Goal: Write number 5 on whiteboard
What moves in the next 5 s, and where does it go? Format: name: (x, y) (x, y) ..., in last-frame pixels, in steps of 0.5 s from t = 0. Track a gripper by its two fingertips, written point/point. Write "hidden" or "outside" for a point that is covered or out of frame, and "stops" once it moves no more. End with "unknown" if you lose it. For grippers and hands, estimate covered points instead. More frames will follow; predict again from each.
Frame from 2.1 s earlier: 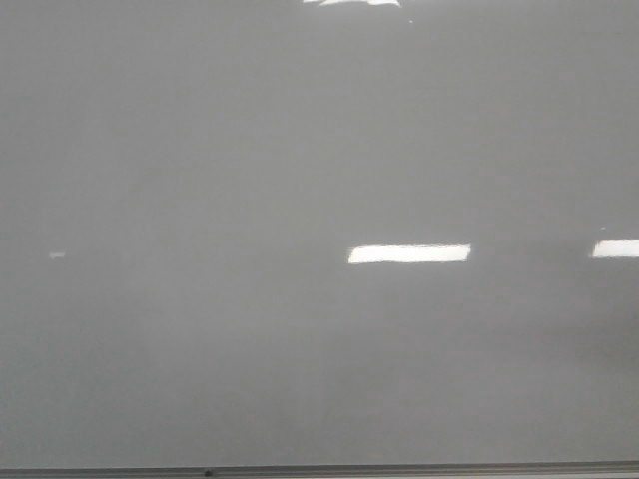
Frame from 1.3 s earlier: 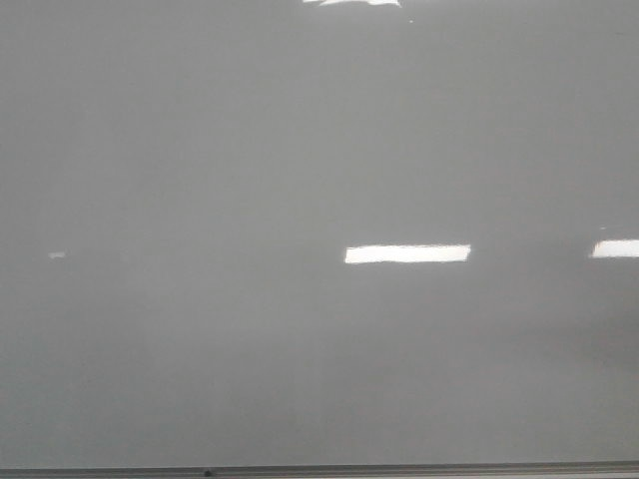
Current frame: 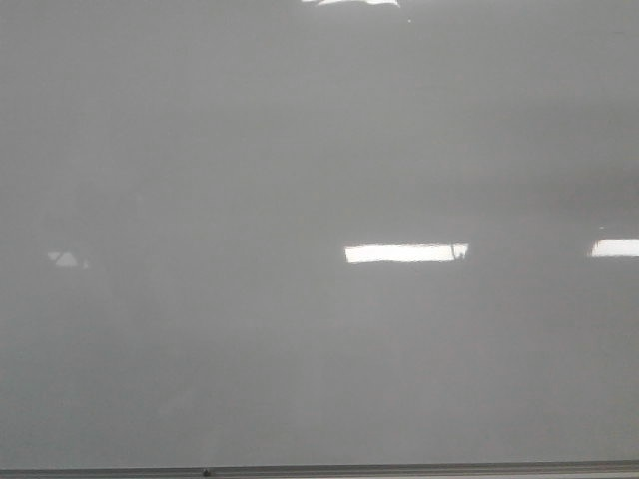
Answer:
black whiteboard marker with taped padding: hidden hidden hidden hidden hidden hidden hidden hidden (107, 226) (137, 250) (138, 250)
left gripper: outside outside outside outside outside outside outside outside (70, 244)/(79, 279) (99, 261)/(108, 302) (100, 259)/(108, 300)

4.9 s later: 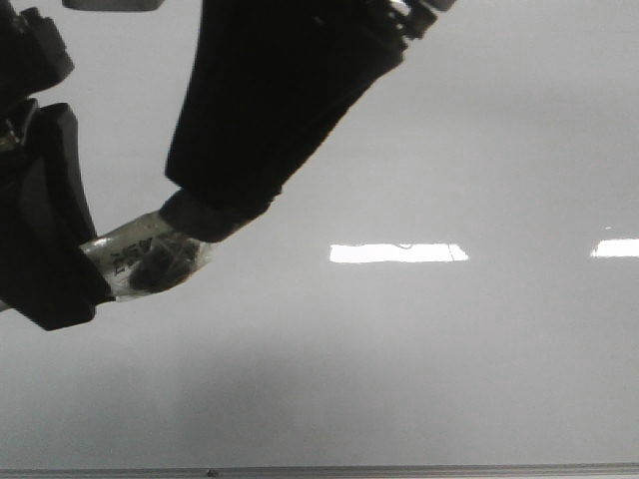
black whiteboard marker with taped padding: (137, 250) (141, 246) (146, 250) (308, 185) (474, 119) (504, 84) (447, 16) (437, 34) (441, 77) (481, 124) (405, 227)
left gripper: (99, 260)/(107, 301) (104, 254)/(114, 296) (108, 259)/(117, 302) (123, 238)/(123, 315) (139, 216)/(130, 328) (146, 259)/(133, 274) stops
right gripper: (195, 195)/(205, 180) (170, 244)/(177, 224) (191, 230)/(197, 210) (358, 170)/(359, 151) (528, 110)/(524, 91) (567, 93)/(561, 73) outside outside outside (514, 139)/(508, 120) (439, 246)/(432, 226)

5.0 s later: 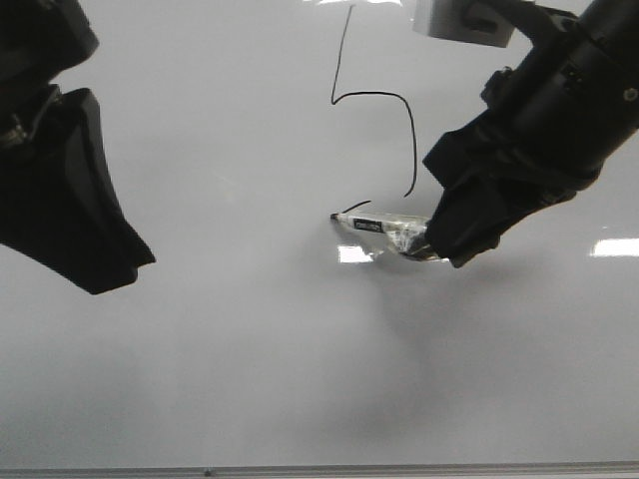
black whiteboard marker with taped padding: (402, 231) (420, 37) (403, 59) (434, 53) (452, 27) (323, 74) (286, 62) (276, 35) (270, 18) hidden hidden
left gripper: (150, 258)/(137, 274) (150, 259)/(137, 275) (149, 259)/(136, 275) (147, 256)/(134, 272) (153, 216)/(136, 235) (208, 80)/(180, 114) (233, 41)/(207, 76) (251, 29)/(228, 62) (262, 22)/(242, 54) outside outside
right gripper: (436, 249)/(429, 230) (450, 58)/(444, 39) (430, 80)/(425, 61) (465, 80)/(459, 59) (504, 52)/(497, 29) (400, 94)/(389, 62) (374, 86)/(362, 53) (370, 62)/(358, 31) (367, 48)/(355, 18) outside outside

